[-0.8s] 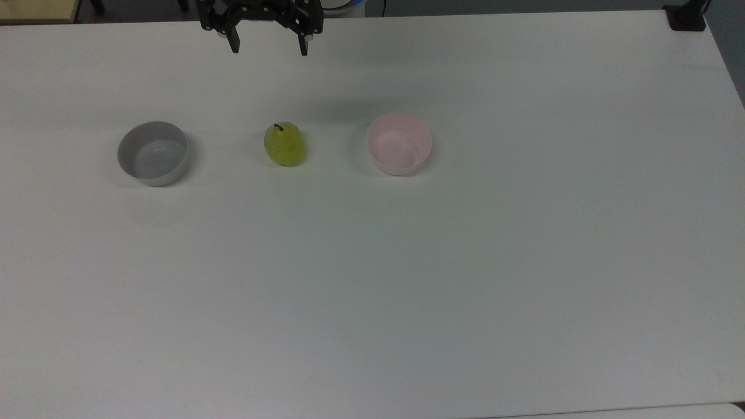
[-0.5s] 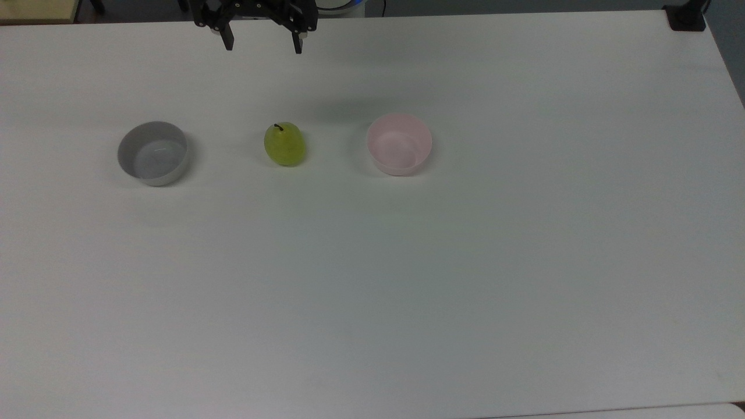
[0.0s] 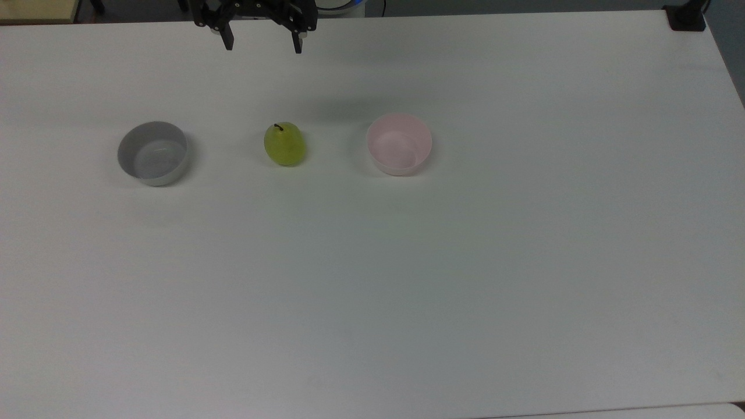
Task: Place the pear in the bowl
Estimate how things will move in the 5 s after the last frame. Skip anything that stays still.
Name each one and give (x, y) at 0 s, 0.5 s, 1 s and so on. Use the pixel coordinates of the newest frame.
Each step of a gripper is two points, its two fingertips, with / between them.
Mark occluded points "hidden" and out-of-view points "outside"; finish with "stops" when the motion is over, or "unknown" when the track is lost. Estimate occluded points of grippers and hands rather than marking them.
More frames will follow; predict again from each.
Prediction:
green pear: (284, 144) (284, 144) (284, 144) (284, 145) (286, 144) (279, 126) (258, 58) (348, 68) (382, 97) (407, 126) (406, 142)
gripper: (234, 46)/(296, 49) (248, 77)/(305, 76) (257, 116)/(308, 113) (262, 140)/(310, 133) (266, 144)/(305, 136) (261, 128)/(297, 121) (235, 58)/(280, 53) (327, 71)/(369, 63) (372, 84)/(412, 74) (389, 130)/(423, 119) (387, 142)/(420, 132)

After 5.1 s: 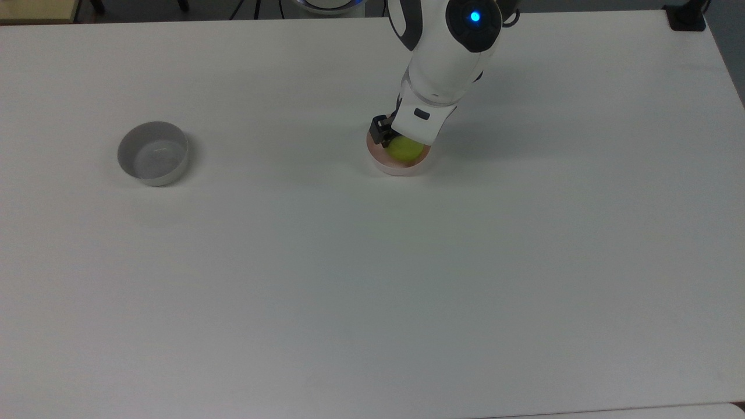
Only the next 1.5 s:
gripper: (386, 143)/(419, 133) (380, 143)/(423, 130) (375, 117)/(424, 106) (331, 40)/(391, 33)

